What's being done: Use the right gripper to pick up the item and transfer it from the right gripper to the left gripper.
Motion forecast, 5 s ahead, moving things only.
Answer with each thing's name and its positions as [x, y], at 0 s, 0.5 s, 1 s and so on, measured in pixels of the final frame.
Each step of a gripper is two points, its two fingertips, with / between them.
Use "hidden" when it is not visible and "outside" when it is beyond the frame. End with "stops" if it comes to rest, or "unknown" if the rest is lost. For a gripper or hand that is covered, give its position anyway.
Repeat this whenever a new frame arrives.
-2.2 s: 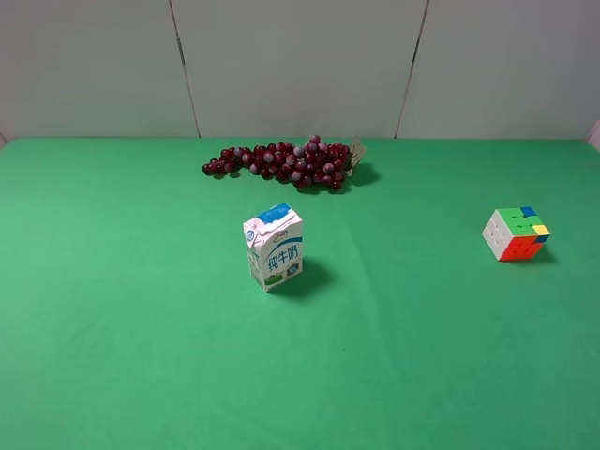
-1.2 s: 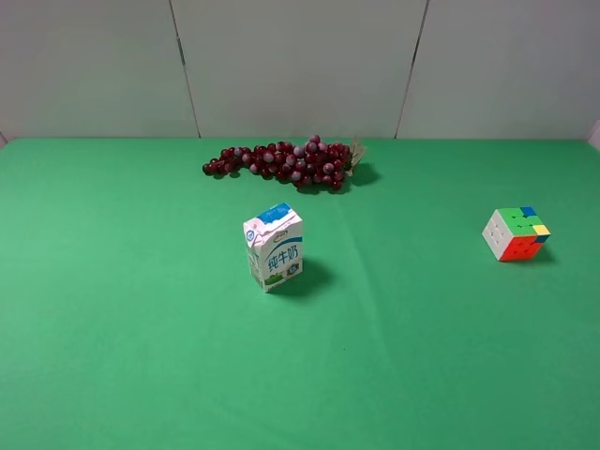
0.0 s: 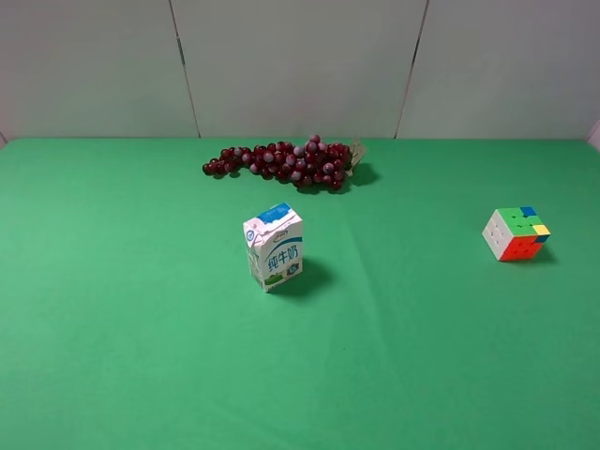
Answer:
multicolored puzzle cube: [516, 233] [516, 233] [516, 233] [516, 233] [516, 233] [515, 235] [513, 231] [496, 176] [454, 126] [410, 121] [367, 138]
right gripper: outside outside [510, 195]/[584, 186] [489, 220]/[552, 209] [480, 236]/[539, 224] [492, 239]/[530, 225] [492, 234]/[526, 221] [474, 173]/[514, 166] [439, 117]/[473, 123] [396, 113]/[428, 121] [353, 133]/[383, 135]

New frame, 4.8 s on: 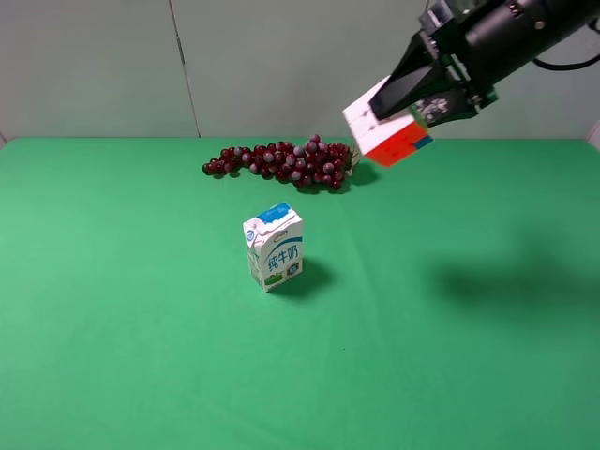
multicolored puzzle cube: [387, 121] [345, 156] [332, 165] [314, 155] [310, 151] [307, 148] [307, 147] stops
left gripper: outside outside outside outside [32, 240]/[0, 169] [89, 236]/[37, 163] [175, 227]/[129, 152] [242, 219]/[202, 142] [291, 208]/[255, 131] [326, 194]/[288, 121] [337, 183]/[299, 118]
right gripper: [374, 113]/[405, 121] [330, 155]/[358, 150] [317, 165]/[344, 157] [302, 154]/[328, 148] [297, 150]/[323, 145] [295, 147]/[322, 142] stops

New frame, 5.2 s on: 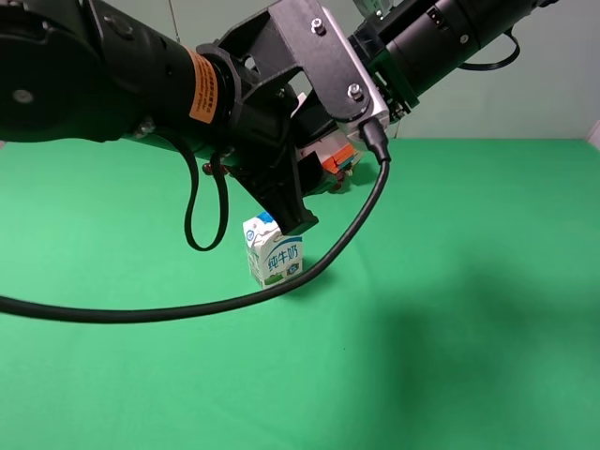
multicolored puzzle cube: [308, 142] [309, 140] [312, 137] [313, 136] [313, 136] [313, 136] [309, 139] [294, 149] [275, 163] [236, 200] [197, 236]
left gripper: [337, 179]/[300, 119] [339, 174]/[304, 117] [343, 172]/[308, 115] [344, 172]/[308, 114] [344, 172]/[308, 114] [344, 172]/[308, 114] [340, 175]/[305, 117] [326, 185]/[290, 127] [309, 198]/[269, 142] [270, 230]/[227, 179] [231, 262]/[185, 215]
right gripper: [292, 142]/[319, 138] [288, 140]/[322, 140] [295, 125]/[341, 125] [336, 113]/[390, 104] [398, 116]/[461, 97] [495, 162]/[563, 139] [564, 209]/[598, 183] outside outside outside outside

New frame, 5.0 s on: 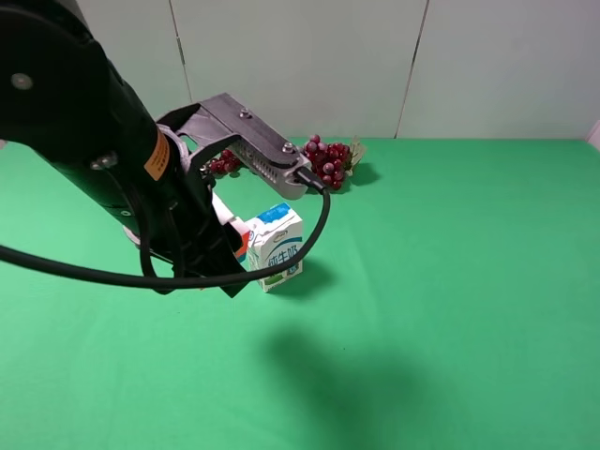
multicolored puzzle cube: [194, 239] [152, 221] [121, 207] [125, 218] [144, 227] stops
left gripper: [228, 264]/[182, 218] [182, 244]/[137, 209] [144, 228]/[101, 203] [146, 234]/[105, 216] [165, 239]/[123, 226] [175, 239]/[116, 231] [172, 225]/[107, 216] [156, 193]/[82, 183] [117, 130]/[29, 119] [37, 143]/[3, 137] outside

